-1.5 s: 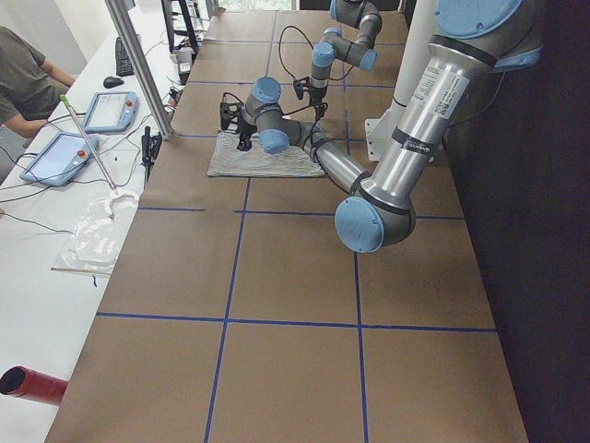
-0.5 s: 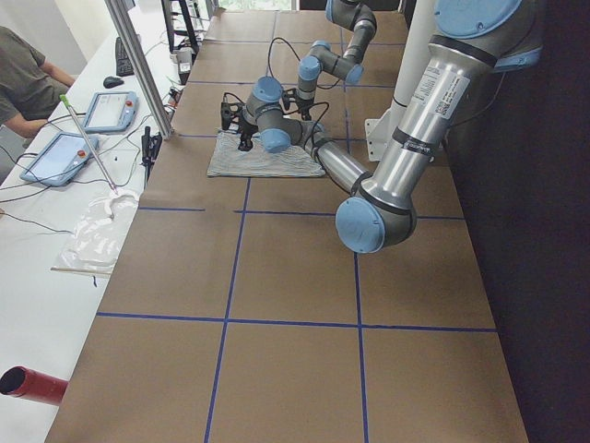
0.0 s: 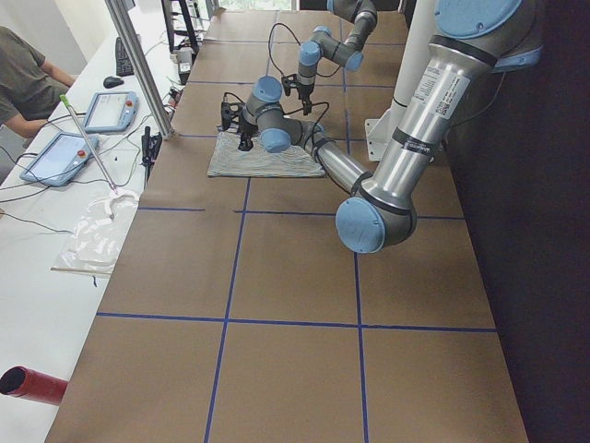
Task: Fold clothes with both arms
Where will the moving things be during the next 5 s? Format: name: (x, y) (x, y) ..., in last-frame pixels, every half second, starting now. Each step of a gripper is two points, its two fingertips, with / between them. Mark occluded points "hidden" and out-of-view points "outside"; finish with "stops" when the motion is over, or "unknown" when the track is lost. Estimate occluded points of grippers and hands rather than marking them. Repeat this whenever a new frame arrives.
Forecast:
robot's left gripper: (241, 149)/(240, 134) (241, 147)/(240, 131) (242, 146)/(241, 131) (242, 146)/(241, 131) (242, 146)/(241, 131) (242, 146)/(241, 131) (248, 146)/(246, 130) (294, 157)/(289, 143) (322, 171)/(316, 159) (328, 175)/(323, 166) (327, 168)/(327, 168)
robot's right gripper: (306, 117)/(301, 102) (306, 123)/(307, 110) (311, 129)/(318, 121) (307, 132)/(316, 125) (306, 134)/(314, 128) (312, 131)/(313, 131) (315, 127)/(315, 127) (317, 124)/(317, 124) stops

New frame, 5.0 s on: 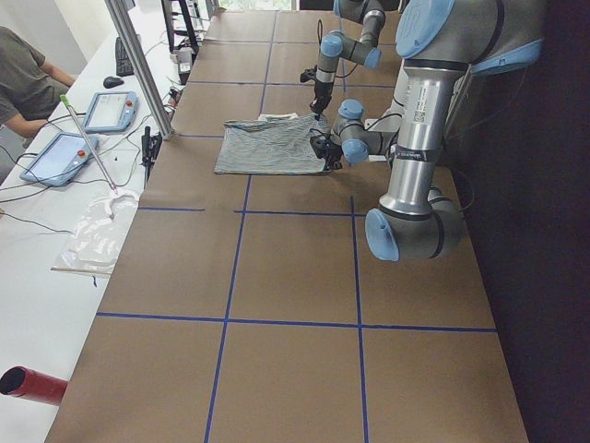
striped shirt: (274, 145) (272, 143) (269, 141) (264, 142) (261, 142) (261, 142) (260, 142) (258, 142) stops
robot's left gripper: (327, 169)/(327, 169) (329, 143)/(328, 143) (285, 134)/(285, 134) (252, 149)/(252, 149) (212, 161)/(212, 156) (218, 152)/(219, 140) (258, 143)/(258, 142) (258, 149)/(258, 148) (223, 152)/(223, 152) (213, 140)/(213, 140) (240, 151)/(240, 151)
robot's right gripper: (318, 121)/(318, 121) (323, 107)/(324, 107) (290, 102)/(290, 102) (256, 114)/(257, 114) (228, 115)/(236, 112) (220, 103)/(234, 98) (230, 96)/(243, 92) (234, 95)/(247, 91) (246, 97)/(258, 93) (253, 108)/(265, 103) (253, 110)/(265, 105)

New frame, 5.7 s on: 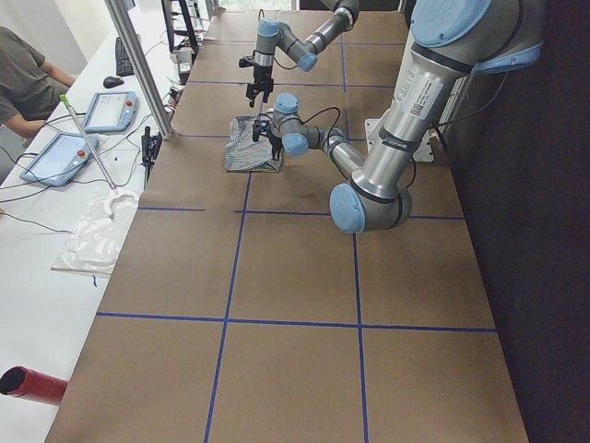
robot's left gripper: (274, 160)/(274, 160) (274, 164)/(274, 164) (274, 174)/(274, 174) (262, 166)/(262, 166) (234, 182)/(234, 182) (207, 217)/(208, 216) (230, 253)/(240, 235) (252, 272)/(265, 244) (254, 275)/(267, 247) (259, 291)/(272, 262) (261, 291)/(274, 261)
robot's right gripper: (253, 109)/(265, 105) (253, 109)/(265, 105) (252, 108)/(264, 104) (249, 102)/(262, 98) (249, 69)/(259, 66) (265, 42)/(269, 36) (287, 21)/(287, 14) (296, 19)/(294, 12) stops

